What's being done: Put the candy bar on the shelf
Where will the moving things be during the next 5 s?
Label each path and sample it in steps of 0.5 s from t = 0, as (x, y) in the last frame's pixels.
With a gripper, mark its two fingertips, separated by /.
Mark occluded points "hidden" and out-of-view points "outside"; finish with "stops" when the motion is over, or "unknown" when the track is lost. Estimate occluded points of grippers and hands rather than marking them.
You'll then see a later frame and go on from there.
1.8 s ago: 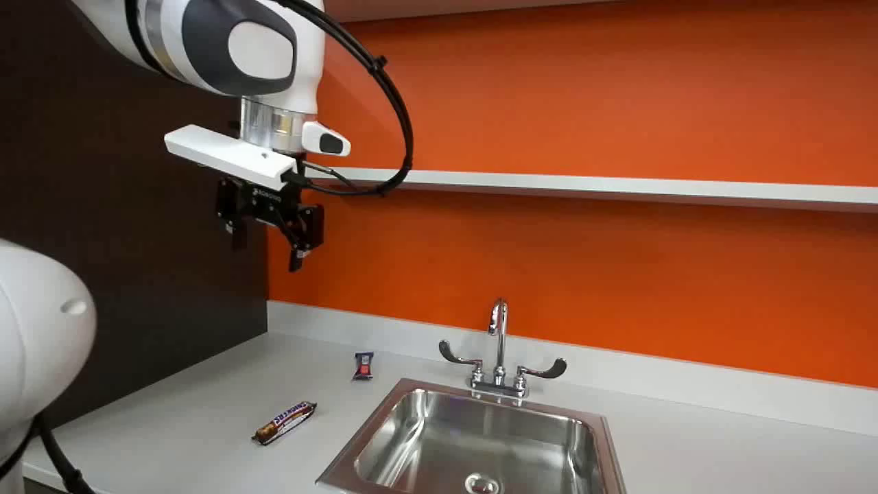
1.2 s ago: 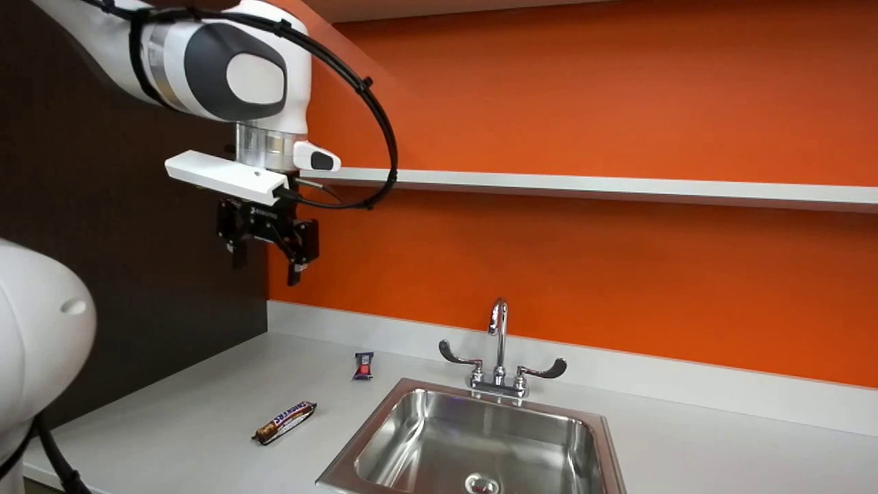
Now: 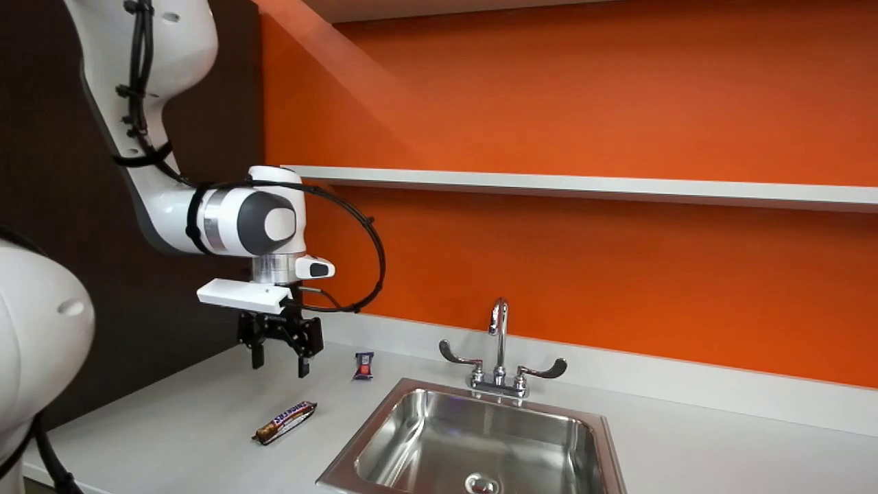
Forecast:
brown Snickers candy bar: (284, 423) (284, 423) (284, 423) (284, 423) (284, 423) (284, 423) (284, 423) (285, 423) (289, 419) (292, 409) (291, 379)
gripper: (304, 373)/(260, 367) (305, 393)/(264, 385) (300, 406)/(261, 395) (296, 414)/(261, 402) (298, 419)/(265, 406) (303, 423)/(271, 409) (304, 425)/(273, 412) (295, 428)/(282, 421) (295, 422)/(290, 420) (301, 410)/(296, 407) (298, 388)/(292, 386)

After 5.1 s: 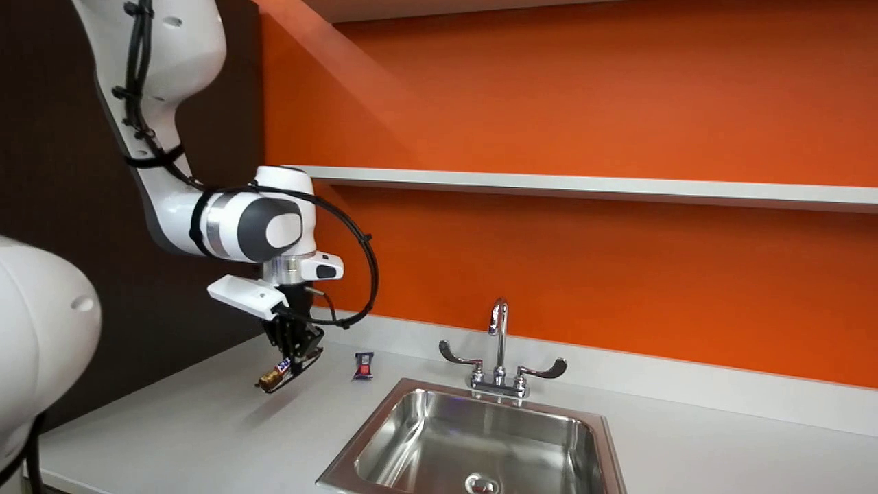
brown Snickers candy bar: (289, 369) (286, 282) (293, 194) (308, 149) (328, 144) (348, 150) (363, 159) stops
gripper: (297, 371)/(291, 369) (293, 282)/(287, 280) (299, 188)/(292, 186) (315, 144)/(308, 143) (339, 144)/(333, 144) (362, 152)/(356, 152) (371, 156)/(360, 156) (381, 154)/(351, 154) (375, 146)/(339, 147) (349, 155)/(307, 154) (321, 208)/(275, 204)

